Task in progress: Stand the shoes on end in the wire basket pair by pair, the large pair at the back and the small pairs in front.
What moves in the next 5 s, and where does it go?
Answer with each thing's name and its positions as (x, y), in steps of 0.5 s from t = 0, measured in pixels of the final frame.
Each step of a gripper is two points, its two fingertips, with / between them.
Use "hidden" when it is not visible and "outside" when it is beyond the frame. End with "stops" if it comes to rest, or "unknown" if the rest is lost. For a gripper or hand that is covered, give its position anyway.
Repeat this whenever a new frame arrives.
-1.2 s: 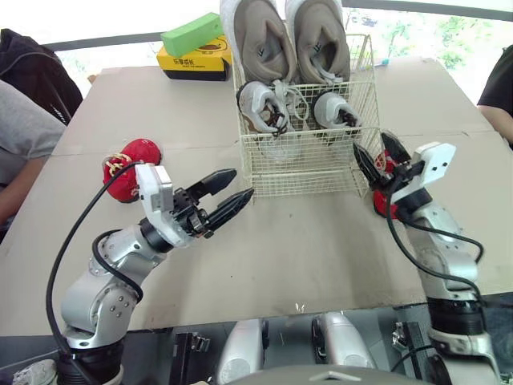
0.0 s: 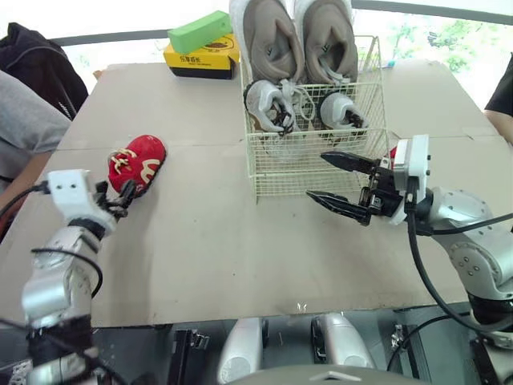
small red shoe: (137, 166) (143, 147) (241, 43) (334, 137) (336, 139) (314, 106) (314, 114) (307, 115) (290, 112) (287, 118) (290, 145)
left gripper: (105, 184)/(131, 182) (124, 165)/(134, 164) (188, 63)/(199, 79) (274, 124)/(271, 148) (265, 104)/(275, 136) (283, 133)/(289, 136) (289, 145)/(293, 144) (290, 139)/(294, 140) (273, 132)/(278, 135) (265, 125)/(272, 136) (249, 139)/(259, 165)
right gripper: (306, 192)/(320, 155) (313, 188)/(329, 152) (341, 103)/(356, 52) (346, 137)/(349, 103) (352, 140)/(361, 122) (330, 122)/(343, 120) (329, 131)/(343, 124) (325, 137)/(342, 125) (328, 165)/(350, 137) (361, 212)/(384, 181) (384, 219)/(412, 191)

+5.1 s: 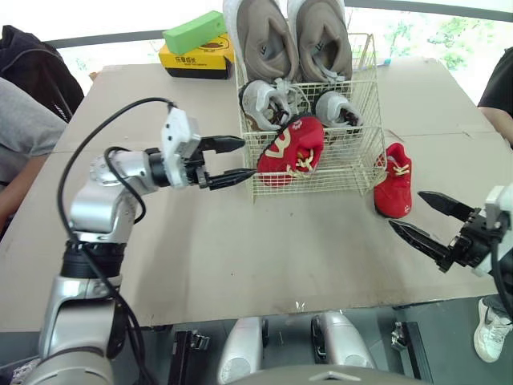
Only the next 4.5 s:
small red shoe: (393, 180) (393, 180) (413, 185) (410, 178) (370, 154) (351, 150) (348, 147) (352, 144) (359, 138) (366, 132)
left gripper: (245, 142)/(256, 171) (269, 190)/(281, 226) (274, 195)/(285, 232) (274, 193)/(286, 229) (267, 181)/(281, 213) (285, 175)/(307, 211) (271, 172)/(296, 203) (224, 174)/(241, 194) (220, 191)/(235, 213) (216, 207)/(230, 233)
right gripper: (389, 221)/(418, 192) (394, 198)/(423, 185) (415, 189)/(430, 182) (413, 179)/(421, 174) (376, 166)/(386, 160) (360, 172)/(379, 160) (341, 171)/(363, 145) (307, 158)/(321, 123) (302, 157)/(309, 120) (297, 156)/(297, 118)

